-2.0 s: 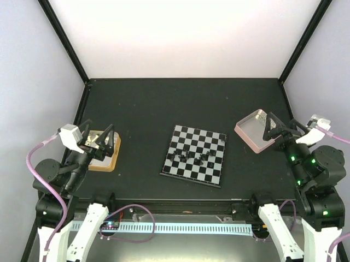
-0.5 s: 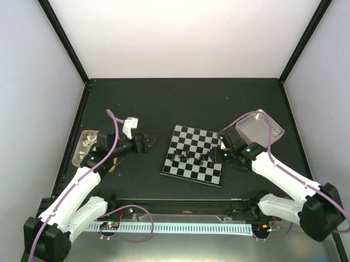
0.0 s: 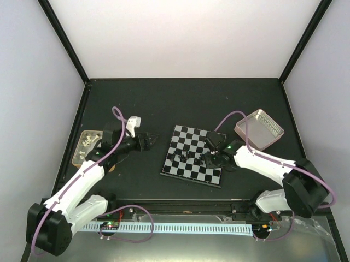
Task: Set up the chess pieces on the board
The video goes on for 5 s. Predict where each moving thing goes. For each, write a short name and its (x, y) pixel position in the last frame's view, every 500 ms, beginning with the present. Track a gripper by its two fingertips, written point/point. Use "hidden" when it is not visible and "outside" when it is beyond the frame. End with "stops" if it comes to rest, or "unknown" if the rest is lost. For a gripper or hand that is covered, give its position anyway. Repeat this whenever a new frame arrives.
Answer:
black chess pawn: (211, 165) (214, 166) (217, 172) (217, 172) (217, 172) (217, 172) (217, 172) (217, 172) (217, 172) (217, 172) hidden
left gripper: (159, 135)/(154, 142) (159, 135)/(154, 142) (159, 135)/(154, 142) (158, 135)/(154, 142) (155, 130)/(150, 139) (144, 128)/(141, 139) (141, 126)/(138, 139) (141, 126)/(138, 139) (142, 127)/(139, 139) stops
right gripper: (207, 164)/(212, 166) (211, 168)/(215, 169) (214, 174)/(218, 175) (213, 174)/(219, 175) (207, 164)/(213, 165) (198, 158)/(204, 160) (192, 160)/(198, 161) (191, 162)/(196, 163) (193, 162)/(198, 163) (208, 172)/(212, 173) (206, 174)/(211, 175)

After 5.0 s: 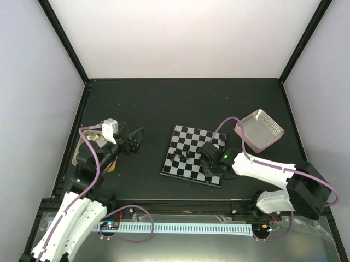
left gripper: (143, 128)/(140, 140) (143, 128)/(140, 140) (144, 129)/(140, 140) (146, 132)/(142, 142) (150, 135)/(146, 144) (152, 133)/(147, 143) (149, 136)/(144, 146) (147, 137)/(143, 146) stops
right gripper: (206, 174)/(211, 175) (206, 174)/(211, 175) (204, 170)/(210, 171) (201, 162)/(206, 163) (197, 158)/(203, 159) (198, 158)/(202, 159) (200, 160)/(204, 161) (202, 162)/(206, 164) (202, 168)/(206, 169) (201, 171)/(205, 172) (197, 171)/(202, 172)

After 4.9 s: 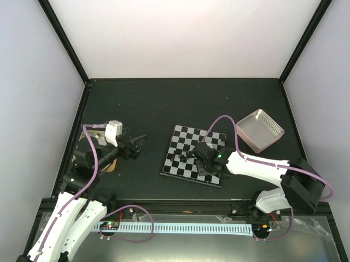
black chess rook: (183, 153) hidden hidden hidden hidden hidden hidden hidden (215, 179) stops
left gripper: (146, 136)/(142, 146) (143, 134)/(139, 145) (141, 133)/(138, 144) (140, 133)/(137, 144) (140, 133)/(136, 144) (139, 132)/(136, 143) (139, 132)/(136, 143) (139, 132)/(136, 143) (139, 132)/(136, 143) (139, 132)/(136, 143) (143, 133)/(139, 144)
right gripper: (200, 173)/(205, 174) (184, 161)/(190, 162) (180, 157)/(185, 158) (182, 156)/(186, 157) (194, 161)/(198, 162) (211, 174)/(216, 175) (213, 180)/(217, 181) (213, 181)/(218, 182) (204, 171)/(210, 172) (195, 166)/(201, 167) (194, 167)/(199, 168)

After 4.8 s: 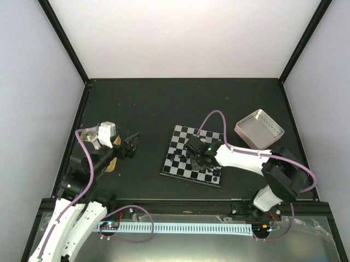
left gripper: (140, 133)/(137, 144) (148, 135)/(143, 145) (157, 143)/(153, 150) (166, 151)/(164, 155) (173, 158)/(173, 160) (172, 159)/(170, 162) (170, 159)/(167, 165) (169, 160)/(165, 167) (169, 162)/(165, 168) (170, 163)/(165, 170) (173, 165)/(168, 172)
right gripper: (194, 166)/(199, 168) (195, 167)/(200, 168) (187, 165)/(190, 167) (180, 162)/(181, 165) (173, 159)/(172, 165) (182, 157)/(182, 164) (192, 154)/(192, 162) (198, 153)/(200, 162) (199, 153)/(201, 163) (201, 154)/(203, 163) (203, 153)/(204, 162)

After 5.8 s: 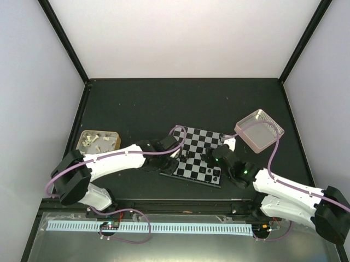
left gripper: (176, 168)/(171, 174) (185, 170)/(180, 176) (194, 173)/(189, 178) (198, 170)/(192, 177) (186, 160)/(182, 167) (168, 151)/(165, 158) (163, 149)/(160, 157) (158, 147)/(156, 156) stops
right gripper: (206, 151)/(206, 160) (211, 151)/(211, 160) (216, 152)/(216, 161) (219, 152)/(217, 161) (213, 152)/(212, 160) (202, 152)/(202, 159) (195, 155)/(197, 159) (187, 158)/(192, 159) (191, 165)/(196, 166) (193, 168)/(198, 170) (193, 170)/(198, 171)

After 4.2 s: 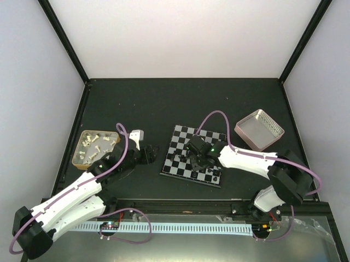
left gripper: (159, 147)/(156, 156) (160, 148)/(156, 157) (160, 148)/(157, 157) (160, 148)/(157, 157) (160, 148)/(157, 157) (161, 148)/(157, 157) (163, 149)/(161, 157) (169, 151)/(167, 157) (174, 152)/(173, 157) (176, 154)/(175, 157) (177, 158)/(175, 162)
right gripper: (194, 168)/(198, 169) (193, 169)/(198, 170) (193, 170)/(198, 171) (196, 165)/(201, 166) (196, 163)/(202, 164) (196, 164)/(200, 165) (192, 164)/(196, 165) (184, 162)/(188, 165) (177, 160)/(180, 164) (176, 157)/(177, 163) (192, 152)/(191, 161)

